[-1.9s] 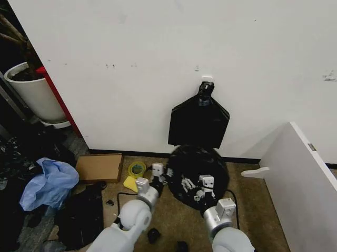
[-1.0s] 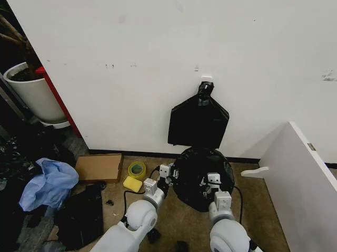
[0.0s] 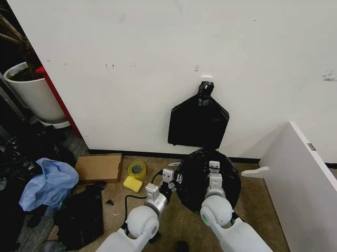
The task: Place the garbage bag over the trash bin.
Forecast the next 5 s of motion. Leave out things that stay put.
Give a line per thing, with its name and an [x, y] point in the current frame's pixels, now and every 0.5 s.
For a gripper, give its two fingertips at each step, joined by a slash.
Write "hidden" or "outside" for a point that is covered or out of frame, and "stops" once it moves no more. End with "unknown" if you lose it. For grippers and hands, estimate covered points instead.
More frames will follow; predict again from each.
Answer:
black garbage bag liner: [208, 181] [208, 181] [207, 181] [206, 181] [204, 181] [199, 179] [200, 179] [203, 180] [206, 181] [198, 173] [190, 165]
green trash bin: [208, 182] [208, 183] [207, 182] [206, 182] [204, 183] [199, 181] [200, 181] [203, 182] [206, 183] [198, 175] [190, 167]
robot's left gripper: [184, 168]/[184, 168] [183, 167]/[184, 168] [183, 166]/[183, 166] [182, 166]/[182, 166] [182, 165]/[182, 165] [176, 161]/[176, 161] [180, 161]/[180, 161] [181, 162]/[181, 162] [183, 162]/[183, 162] [180, 161]/[180, 161] [167, 152]/[167, 152]
robot's right gripper: [213, 161]/[212, 160] [205, 164]/[205, 164] [207, 173]/[207, 173] [205, 162]/[205, 162] [207, 162]/[207, 162] [195, 182]/[195, 182] [193, 184]/[193, 184] [205, 178]/[205, 178] [196, 183]/[196, 183] [201, 176]/[201, 176] [178, 161]/[170, 164]

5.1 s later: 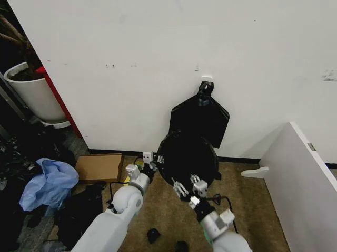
black garbage bag liner: [188, 164] [191, 162] [193, 160] [195, 165] [191, 163] [191, 163] [191, 165] [188, 169] [186, 185] [186, 197] [186, 197]
green trash bin: [188, 166] [191, 164] [193, 162] [195, 166] [191, 165] [191, 165] [191, 167] [188, 171] [186, 189] [186, 201] [186, 202]
robot's left gripper: [165, 151]/[165, 151] [167, 147]/[167, 147] [168, 152]/[168, 152] [168, 155]/[168, 155] [163, 159]/[163, 159] [167, 159]/[167, 159] [168, 161]/[168, 160] [164, 160]/[164, 160] [162, 182]/[163, 182] [162, 189]/[162, 189] [156, 180]/[166, 179]
robot's right gripper: [180, 167]/[170, 171] [206, 187]/[186, 189] [214, 184]/[195, 184] [230, 190]/[209, 189] [234, 200]/[212, 198] [217, 191]/[196, 192] [222, 188]/[202, 189] [212, 194]/[192, 205] [221, 167]/[200, 177] [226, 161]/[203, 167] [229, 158]/[207, 163]

